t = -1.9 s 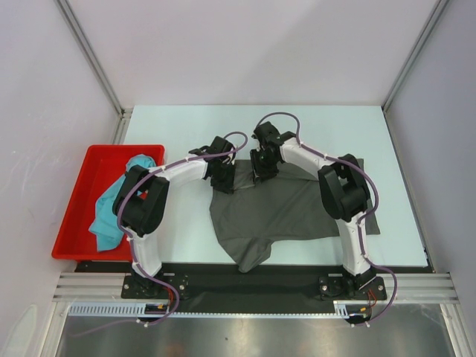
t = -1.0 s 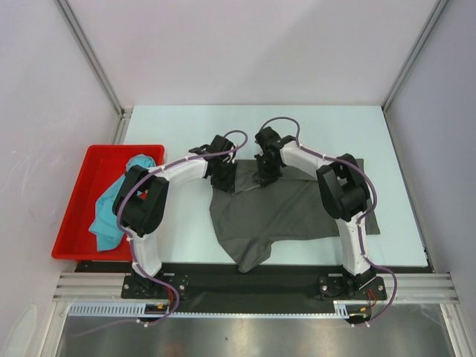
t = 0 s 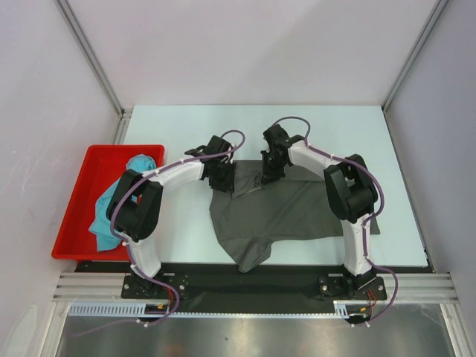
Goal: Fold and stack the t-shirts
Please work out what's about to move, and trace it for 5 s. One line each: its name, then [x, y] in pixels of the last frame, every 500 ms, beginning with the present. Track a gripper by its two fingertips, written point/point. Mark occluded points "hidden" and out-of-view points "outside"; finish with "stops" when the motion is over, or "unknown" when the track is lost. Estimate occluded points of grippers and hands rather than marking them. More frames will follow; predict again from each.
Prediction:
robot's left gripper: [227, 190]/[233, 191] [226, 191]/[233, 192] [227, 192]/[234, 192] [228, 192]/[237, 193] [231, 194]/[240, 194] [231, 196]/[237, 195] [233, 197]/[233, 197] [225, 202]/[231, 202] [210, 160]/[220, 157] [210, 163]/[222, 158] [215, 166]/[222, 163]
robot's right gripper: [263, 183]/[264, 183] [261, 184]/[263, 185] [260, 184]/[261, 184] [262, 184]/[262, 184] [266, 185]/[266, 185] [270, 190]/[270, 190] [268, 189]/[268, 189] [269, 192]/[270, 192] [318, 153]/[326, 157] [355, 152]/[366, 160] [359, 161]/[367, 168]

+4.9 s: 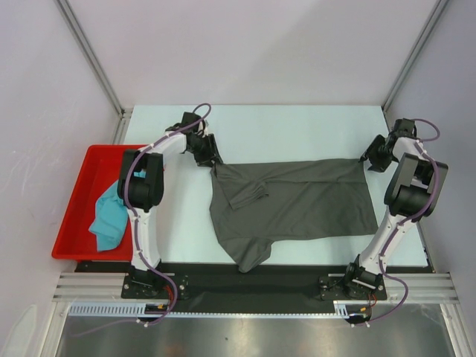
robot's right gripper: [360, 161]/[368, 168] [358, 163]/[364, 167] [361, 159]/[364, 161] [359, 163]/[363, 165] [363, 162]/[363, 162] [364, 157]/[364, 157] [362, 158]/[367, 161] [361, 154]/[365, 157] stops

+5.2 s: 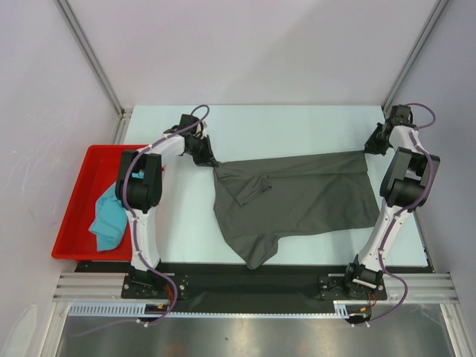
dark grey t-shirt: [293, 200] [293, 200] [293, 200] [293, 200] [287, 195] [274, 186] stops
robot's left gripper: [217, 165]/[217, 165] [217, 165]/[217, 165] [211, 161]/[223, 158] [210, 168]/[223, 165] [216, 164]/[216, 164] [196, 143]/[211, 140] [192, 164]/[212, 161] [208, 213]/[216, 213] [210, 233]/[226, 233] [209, 240]/[221, 238] [213, 237]/[223, 235]
robot's right gripper: [365, 152]/[365, 152] [363, 153]/[364, 153] [369, 149]/[378, 156] [360, 156]/[369, 163] [363, 152]/[371, 160] [359, 155]/[367, 162] [322, 165]/[334, 170] [302, 195]/[313, 200] [312, 202]/[324, 208] [336, 215]/[351, 227] [336, 221]/[344, 230]

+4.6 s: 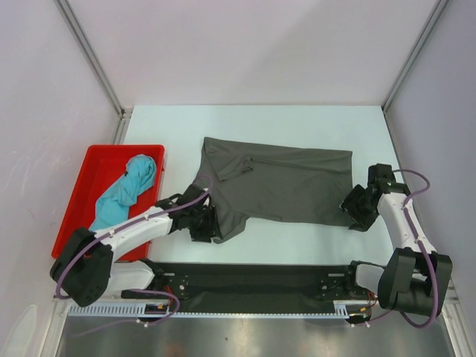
robot's left gripper: [211, 240]/[221, 237] [215, 235]/[224, 233] [219, 222]/[220, 222] [219, 199]/[229, 190] [199, 221]/[212, 214] [207, 246]/[216, 240] [203, 228]/[212, 223] [200, 220]/[205, 216] [198, 217]/[203, 214] stops
robot's right gripper: [337, 215]/[349, 227] [335, 220]/[342, 228] [333, 216]/[340, 225] [324, 216]/[332, 225] [281, 225]/[289, 228] [302, 213]/[312, 219] [319, 212]/[329, 220] [330, 212]/[339, 221] [331, 213]/[340, 221] [338, 214]/[349, 226] [349, 220]/[355, 229]

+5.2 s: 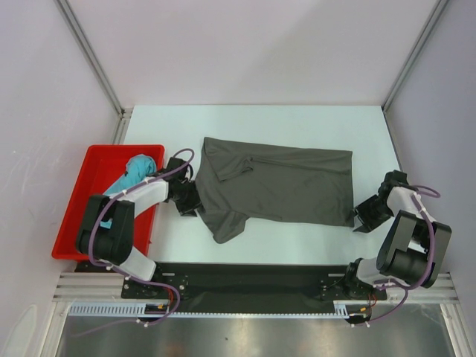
robot's left gripper: [196, 214]/[203, 211] [200, 212]/[200, 212] [191, 222]/[207, 214] [206, 234]/[214, 227] [213, 232]/[217, 229] [213, 229]/[213, 229] [211, 231]/[211, 231] [211, 232]/[211, 232] [210, 232]/[210, 232] [212, 221]/[212, 221] [214, 191]/[214, 191]
robot's right gripper: [348, 221]/[354, 229] [349, 226]/[349, 227] [347, 223]/[351, 229] [344, 223]/[349, 230] [346, 223]/[351, 230] [348, 223]/[352, 228] [352, 227]/[352, 227] [352, 227]/[352, 227] [352, 227]/[352, 227] [350, 218]/[350, 218] [353, 203]/[353, 203]

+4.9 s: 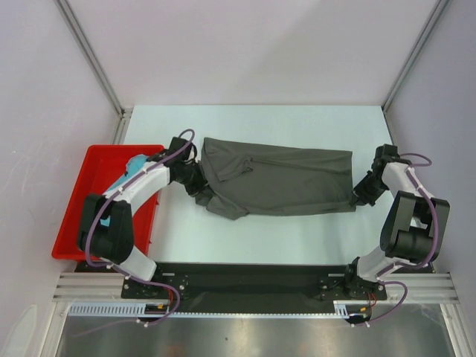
dark grey t-shirt: [273, 179] [274, 173] stops
robot's left gripper: [214, 195]/[214, 195] [214, 171]/[214, 171] [213, 163]/[213, 163] [213, 158]/[213, 158] [212, 160]/[215, 158] [194, 163]/[207, 158] [195, 184]/[209, 176] [196, 192]/[209, 184] [195, 193]/[206, 185] [199, 188]/[199, 188] [198, 188]/[198, 188]
robot's right gripper: [353, 204]/[353, 204] [353, 189]/[353, 189] [352, 179]/[352, 179] [351, 175]/[351, 175] [350, 174]/[351, 175] [349, 170]/[357, 176] [343, 189]/[352, 199] [346, 187]/[355, 197] [345, 189]/[353, 199] [350, 196]/[350, 196] [354, 200]/[354, 200]

